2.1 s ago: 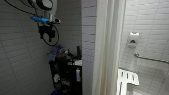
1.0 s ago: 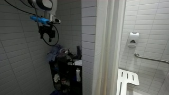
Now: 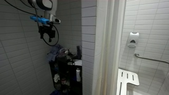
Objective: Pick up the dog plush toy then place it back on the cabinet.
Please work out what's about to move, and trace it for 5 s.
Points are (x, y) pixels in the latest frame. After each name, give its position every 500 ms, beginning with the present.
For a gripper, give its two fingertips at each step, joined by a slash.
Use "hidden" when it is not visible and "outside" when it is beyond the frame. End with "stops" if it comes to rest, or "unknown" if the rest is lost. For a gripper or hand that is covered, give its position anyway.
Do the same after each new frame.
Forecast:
gripper: (50, 43)/(43, 40) (50, 43)/(43, 40) (50, 43)/(43, 40) (52, 42)/(44, 39) (52, 39)/(45, 36) (57, 41)/(51, 38) (61, 45)/(55, 43) (63, 47)/(57, 45) (65, 42)/(60, 40) (66, 45)/(61, 42) (68, 46)/(64, 43)

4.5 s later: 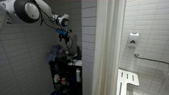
gripper: (66, 44)/(61, 42) (68, 46)/(64, 43) (67, 45)/(65, 42) (69, 49)/(67, 46) (69, 50)/(66, 48) (68, 52)/(66, 50) (70, 51)/(68, 48) (68, 51)/(66, 49) (69, 52)/(66, 50) (69, 53)/(67, 51) (68, 54)/(66, 52)

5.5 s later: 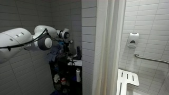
black and white dog plush toy: (70, 55) (70, 55) (70, 55) (70, 55) (70, 55) (70, 55) (70, 55) (70, 55) (70, 55) (70, 52) (67, 46)
gripper: (66, 54)/(64, 52) (66, 53)/(63, 51) (66, 53)/(63, 51) (66, 53)/(63, 51) (66, 53)/(63, 51) (66, 53)/(63, 51) (67, 53)/(64, 50) (69, 52)/(67, 50) (69, 52)/(68, 51) (68, 51)/(68, 51) (66, 44)/(65, 44)

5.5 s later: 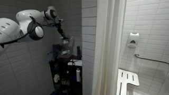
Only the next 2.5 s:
black and white dog plush toy: (65, 40) (64, 42) (68, 43) (73, 44) (71, 60) (70, 60)
clear plastic bag: (65, 55) (62, 64) (59, 79) hidden hidden hidden
gripper: (62, 36)/(62, 36) (61, 38)/(60, 38) (67, 36)/(66, 36) (71, 35)/(70, 35) (68, 34)/(63, 35) (64, 34)/(59, 35)

